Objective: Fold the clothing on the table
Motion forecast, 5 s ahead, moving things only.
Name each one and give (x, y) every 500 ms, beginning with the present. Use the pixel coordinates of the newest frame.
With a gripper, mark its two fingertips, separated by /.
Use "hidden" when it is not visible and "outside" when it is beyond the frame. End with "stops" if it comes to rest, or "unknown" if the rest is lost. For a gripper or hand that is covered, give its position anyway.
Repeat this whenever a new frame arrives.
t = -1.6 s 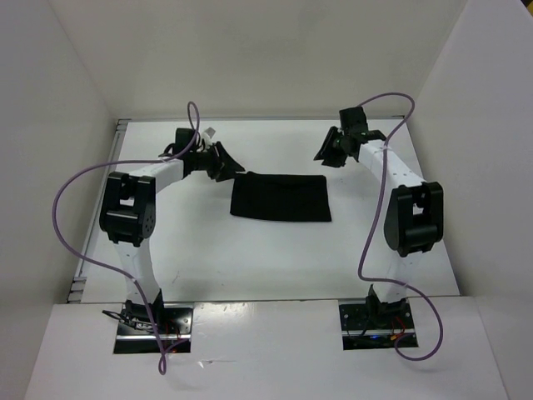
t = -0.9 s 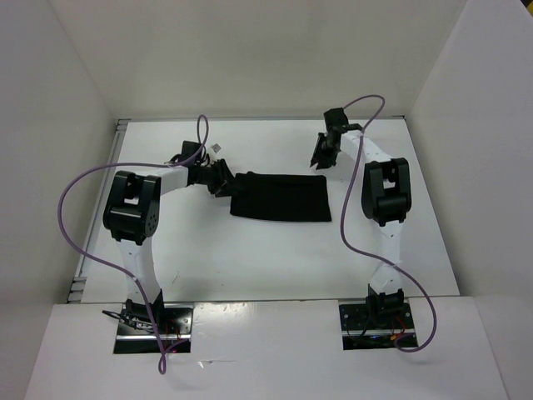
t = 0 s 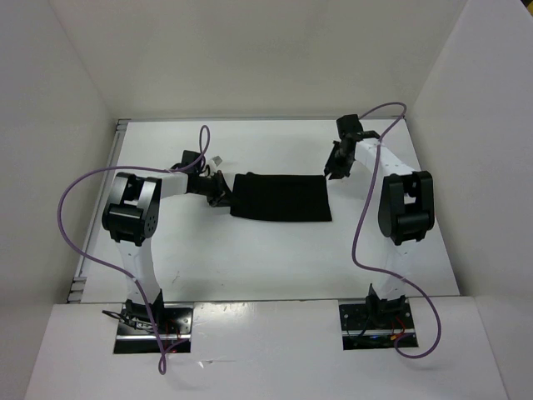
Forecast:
black garment: (281, 198) (281, 198) (281, 198) (280, 198) (279, 198) (279, 198) (278, 198) (275, 198) (272, 198) (273, 198) (265, 198)
robot's left gripper: (241, 204)/(241, 204) (241, 205)/(241, 205) (241, 206)/(241, 206) (236, 201)/(236, 201) (230, 213)/(235, 209) (227, 199)/(235, 193) (245, 185)/(251, 181) (257, 198)/(263, 195) (277, 203)/(277, 203) (278, 217)/(278, 217) (286, 215)/(286, 215)
robot's right gripper: (326, 176)/(329, 178) (326, 180)/(326, 180) (322, 181)/(322, 181) (323, 180)/(323, 180) (324, 179)/(324, 179) (323, 180)/(333, 185) (320, 209)/(332, 214) (317, 217)/(317, 217) (316, 217)/(316, 217) (316, 211)/(316, 211) (289, 194)/(289, 194)

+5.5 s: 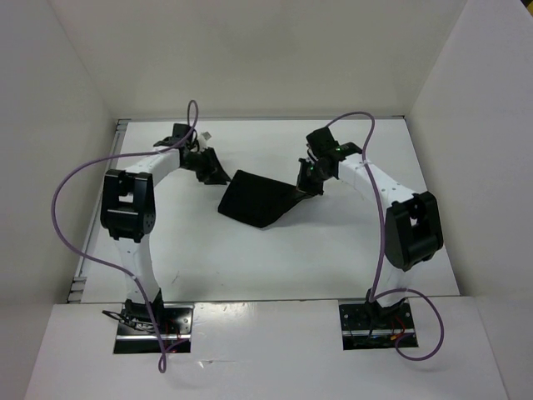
black garment: (261, 198) (259, 200) (258, 202) (257, 204) (255, 204) (254, 203) (253, 204) (253, 204) (249, 206) stops
robot's left gripper: (228, 183)/(231, 181) (227, 204)/(230, 202) (233, 207)/(235, 206) (233, 207)/(235, 206) (233, 207)/(235, 206) (233, 208)/(236, 207) (214, 190)/(218, 187) (256, 197)/(256, 197) (233, 219)/(233, 219) (232, 221)/(232, 221) (230, 224)/(230, 224)
robot's right gripper: (293, 199)/(293, 199) (287, 203)/(287, 203) (254, 197)/(254, 197) (240, 205)/(240, 205) (236, 207)/(236, 207) (227, 204)/(231, 205) (221, 166)/(227, 167) (286, 190)/(286, 190) (288, 194)/(293, 195) (272, 183)/(273, 183) (268, 197)/(268, 197)

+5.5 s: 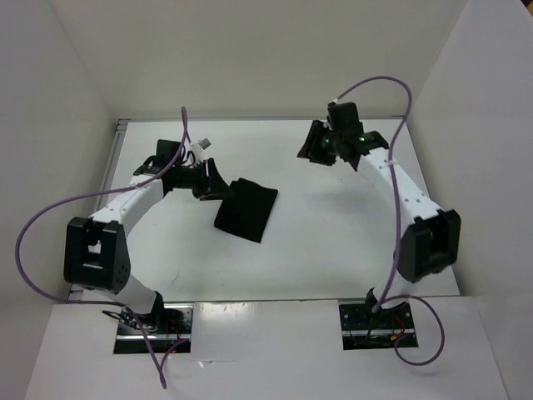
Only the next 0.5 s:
robot's left gripper: (228, 197)/(234, 194) (207, 197)/(215, 190)
robot's right gripper: (298, 156)/(308, 160) (300, 197)/(317, 207)

